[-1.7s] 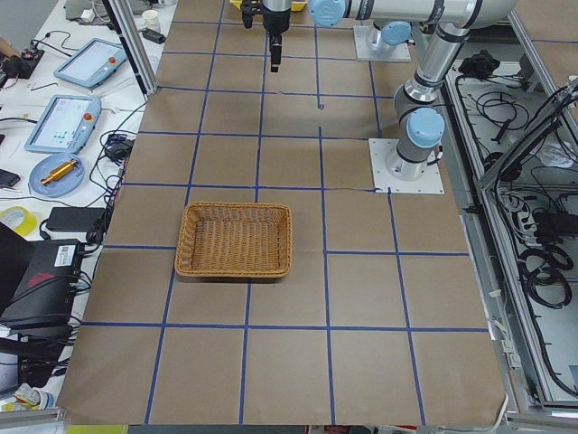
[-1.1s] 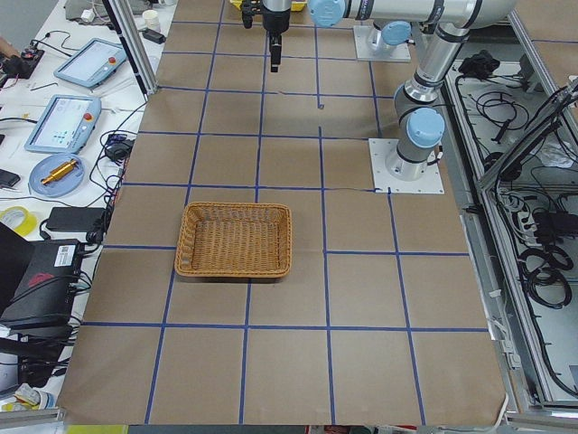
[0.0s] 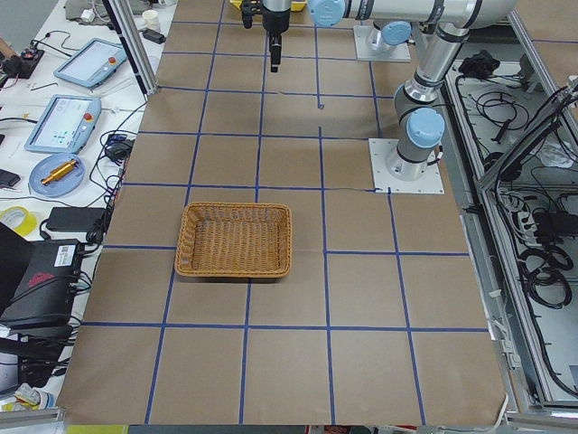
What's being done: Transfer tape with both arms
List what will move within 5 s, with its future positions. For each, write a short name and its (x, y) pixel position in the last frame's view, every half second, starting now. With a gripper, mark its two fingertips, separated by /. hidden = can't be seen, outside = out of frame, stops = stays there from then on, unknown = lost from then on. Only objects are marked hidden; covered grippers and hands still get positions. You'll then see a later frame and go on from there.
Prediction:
robot's right gripper: outside outside outside outside outside outside outside outside (271, 2)/outside stops

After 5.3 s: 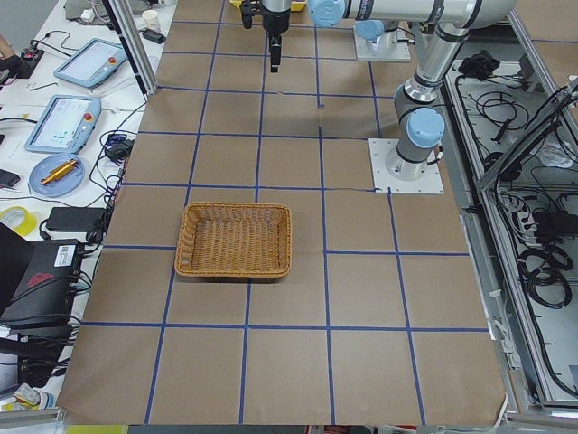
yellow tape roll: hidden hidden (254, 42) (258, 68) (260, 82) (259, 89) (259, 89) (259, 89) (256, 89) (251, 88) (247, 100)
robot's left gripper: (274, 73)/(273, 55) (274, 73)/(273, 55) (274, 73)/(273, 55) (274, 72)/(273, 54) (268, 81)/(266, 62) (259, 102)/(254, 85) (270, 98)/(254, 86) (268, 88)/(251, 77) (269, 98)/(255, 86) (267, 100)/(261, 94) (244, 89)/(242, 85)
robot's right gripper: outside outside (253, 48)/(254, 45) (259, 81)/(261, 79) (259, 94)/(261, 91) (257, 88)/(260, 79) (260, 41)/(262, 28) (276, 9)/outside (274, 2)/outside outside outside

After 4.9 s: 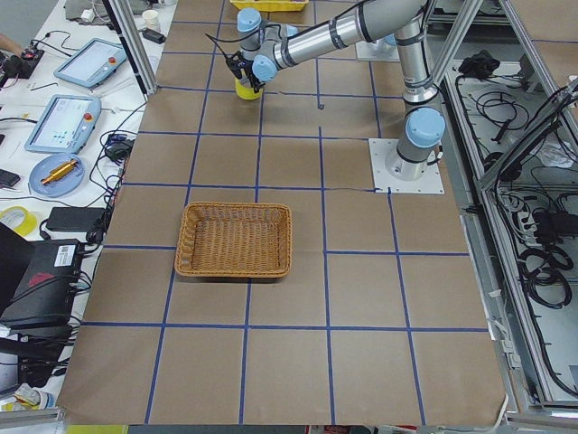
yellow tape roll: (248, 87) (244, 132) (239, 178) (236, 213) (235, 234) (235, 241) stops
robot's left gripper: (253, 92)/(251, 88) (228, 96)/(227, 92) (226, 164)/(227, 159) (229, 238)/(232, 232) (222, 239)/(229, 227) (214, 149)/(227, 130) (249, 74)/(255, 59) (271, 61)/(276, 45) stops

